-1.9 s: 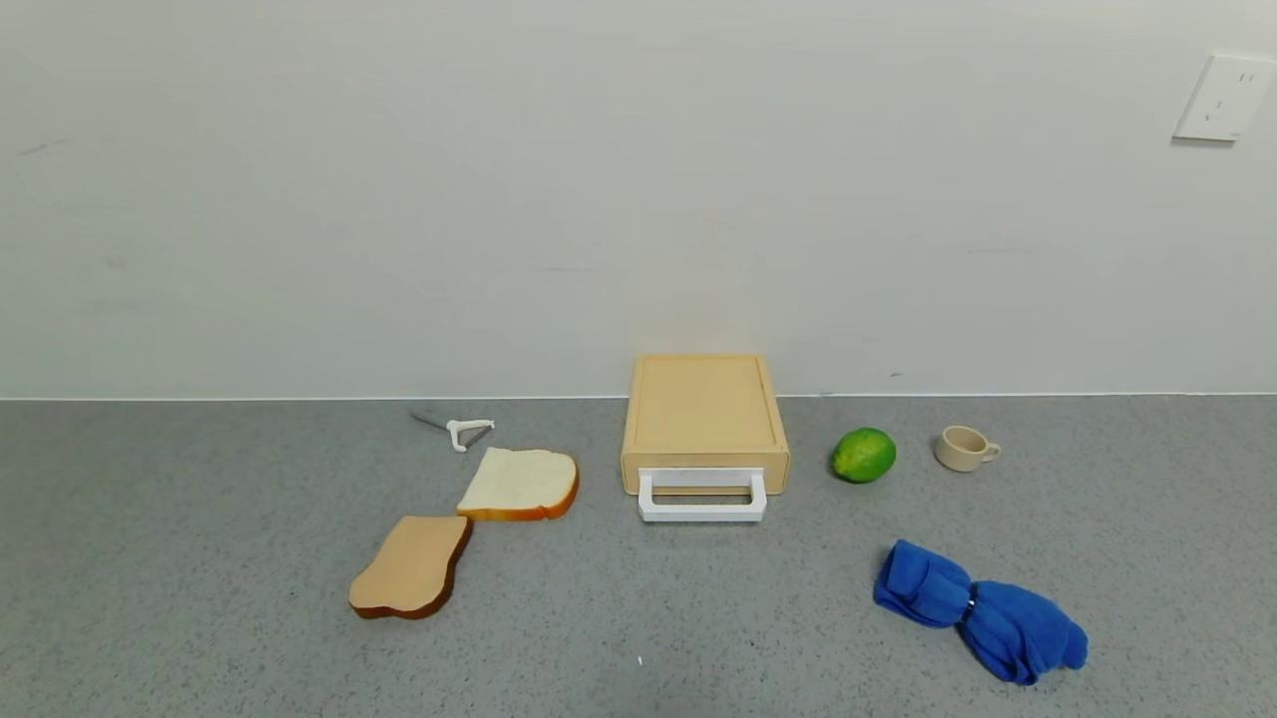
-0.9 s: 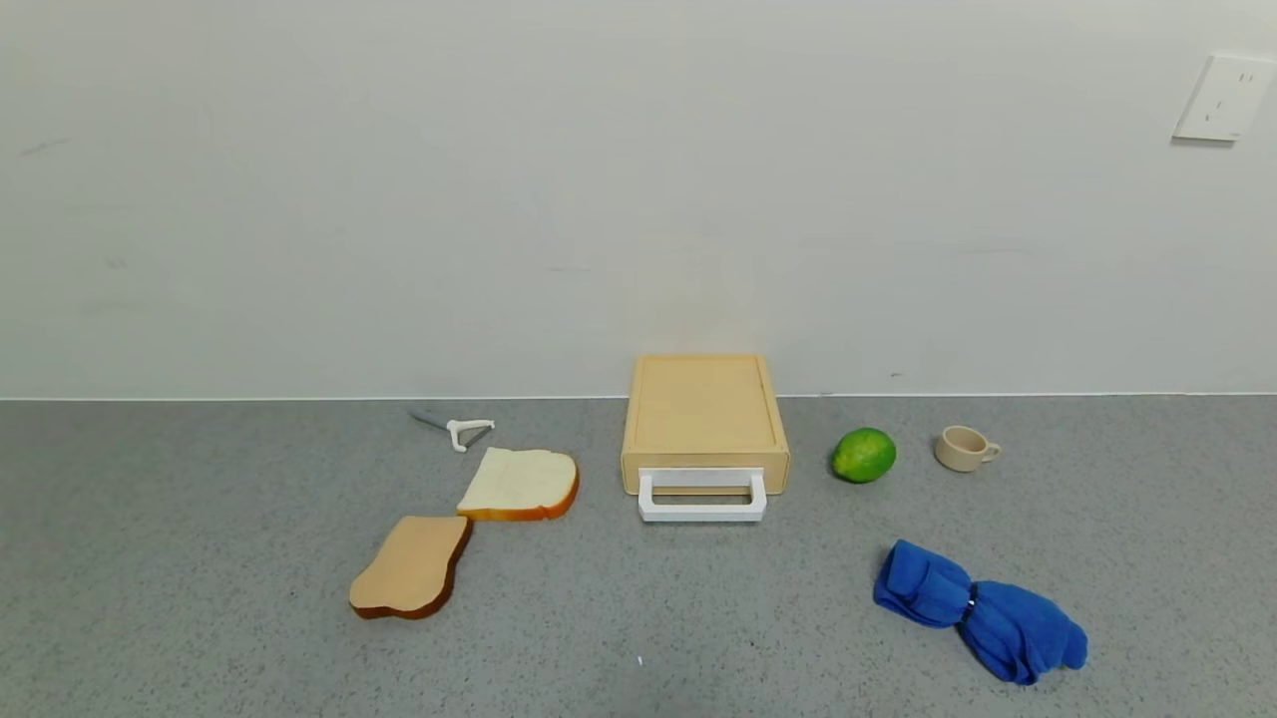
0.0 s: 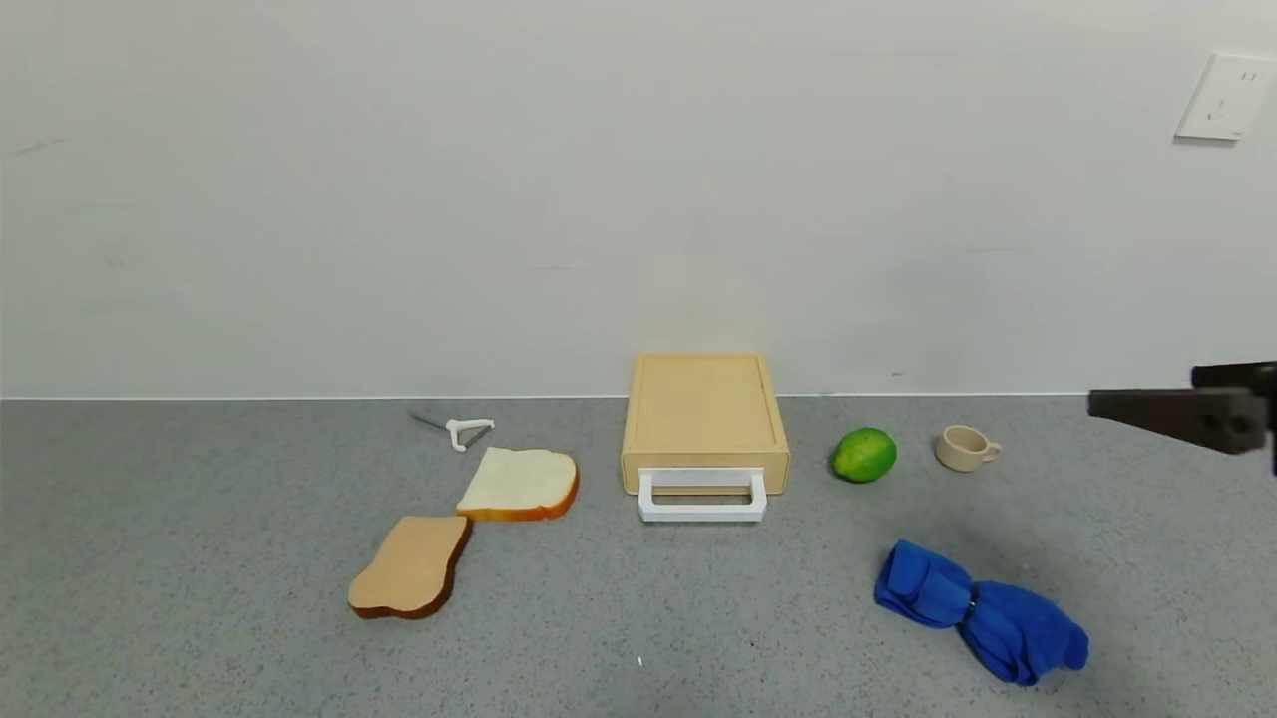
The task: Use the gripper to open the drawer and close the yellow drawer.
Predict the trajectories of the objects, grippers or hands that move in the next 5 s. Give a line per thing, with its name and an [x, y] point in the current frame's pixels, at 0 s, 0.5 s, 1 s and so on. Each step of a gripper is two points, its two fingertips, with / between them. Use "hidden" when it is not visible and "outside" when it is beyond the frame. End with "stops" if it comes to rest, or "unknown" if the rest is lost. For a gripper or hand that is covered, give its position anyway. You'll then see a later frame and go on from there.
robot's right gripper: [1095, 409]/[1196, 385] [893, 415]/[975, 388] [799, 440]/[875, 411] [777, 452]/[822, 434] [781, 449]/[785, 448] [763, 457]/[766, 454] [731, 467]/[734, 465] [695, 481]/[698, 479] [681, 490]/[685, 488] stops

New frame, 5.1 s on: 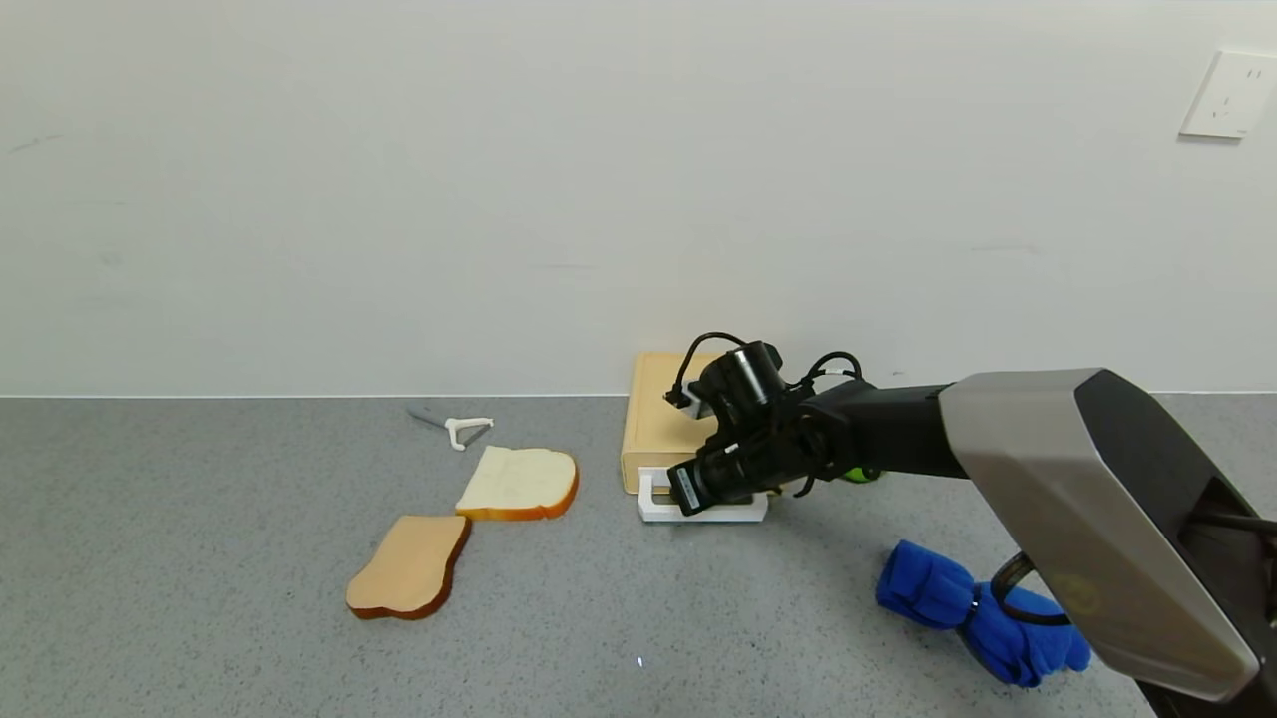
yellow drawer with white handle: [704, 437] [706, 444] [706, 454] [707, 466] [708, 478] [708, 491] [707, 506] [712, 524] [714, 535] stops
robot's right gripper: [675, 494]/[679, 493] [677, 511]/[681, 509] [683, 530]/[687, 528] [680, 545]/[684, 544] [692, 567]/[697, 566] [691, 587]/[697, 586] [690, 603]/[695, 602] [699, 630]/[704, 629] [701, 644]/[706, 642] [693, 644]/[699, 642] [730, 586]/[735, 584]

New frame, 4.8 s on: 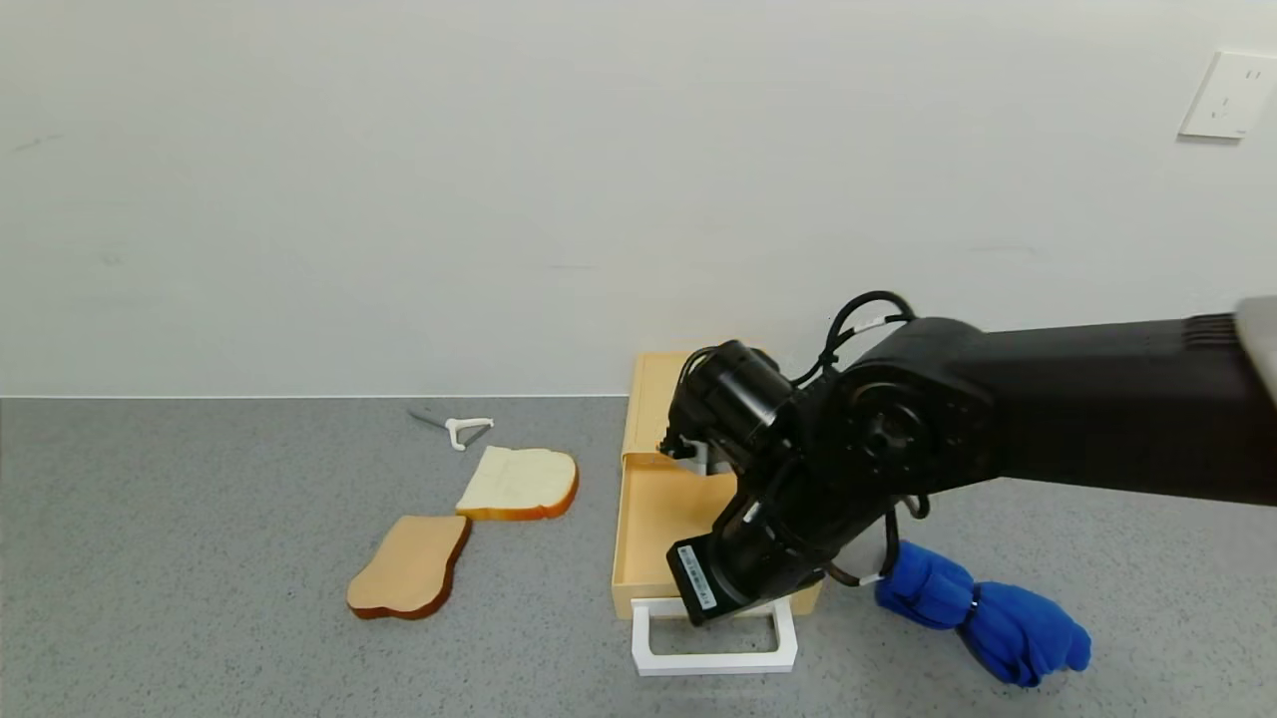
robot's right gripper: [702, 613]/[708, 611] [788, 549]/[793, 547] [910, 476]/[914, 474] [929, 470]/[933, 469] [922, 479]/[926, 478] [852, 535]/[857, 534] [753, 578]/[759, 576] [715, 625]/[720, 623] [698, 626]/[703, 624] [690, 626]/[695, 624] [689, 616]/[694, 614]

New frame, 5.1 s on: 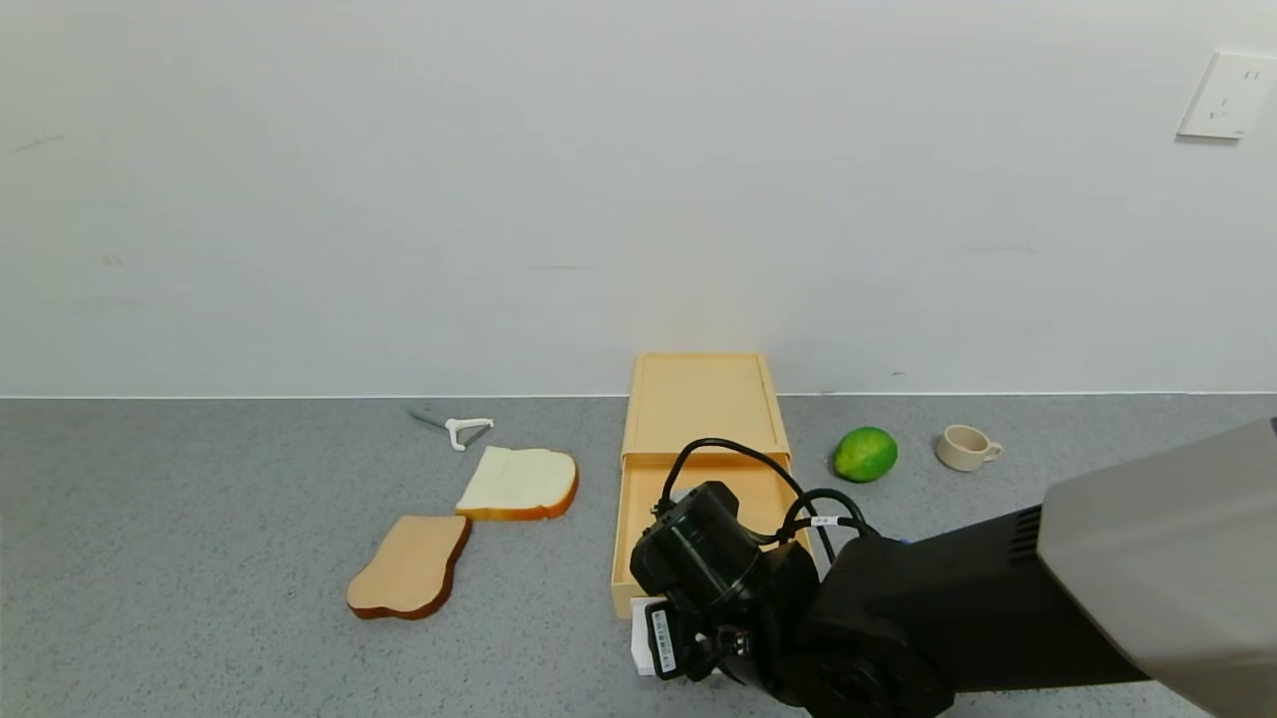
yellow drawer with white handle: [712, 541] [707, 529] [709, 515] [710, 502] [709, 485] [707, 467] [706, 451] [706, 443] stops
robot's right gripper: [688, 612]/[694, 611] [691, 592]/[696, 590] [701, 578]/[706, 577] [706, 559]/[711, 558] [711, 539]/[716, 538] [710, 516]/[715, 515] [714, 493]/[719, 492] [713, 490]/[718, 489] [713, 481]/[717, 481] stops

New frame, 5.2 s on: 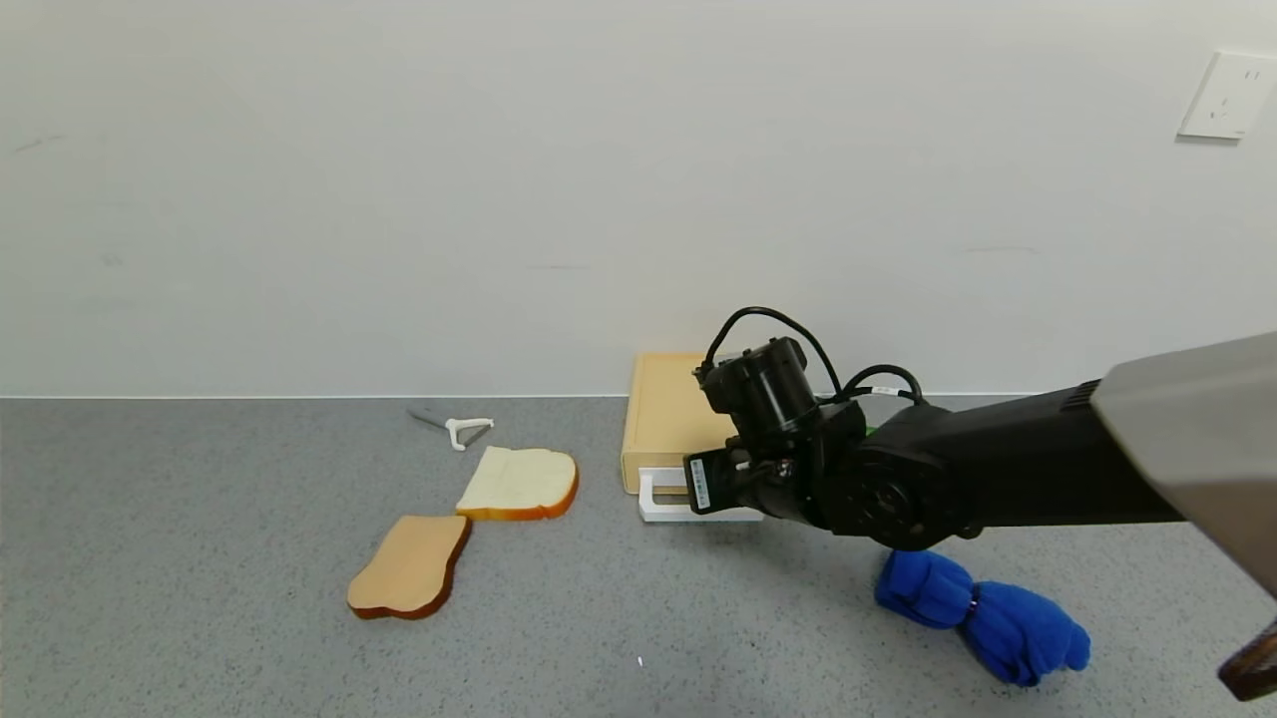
robot's right gripper: [711, 470]/[716, 469] [755, 489]/[760, 487] [856, 523]/[868, 514] [913, 534]/[969, 502] [989, 553]/[1066, 513] [1142, 602]/[1241, 565] outside outside outside outside outside

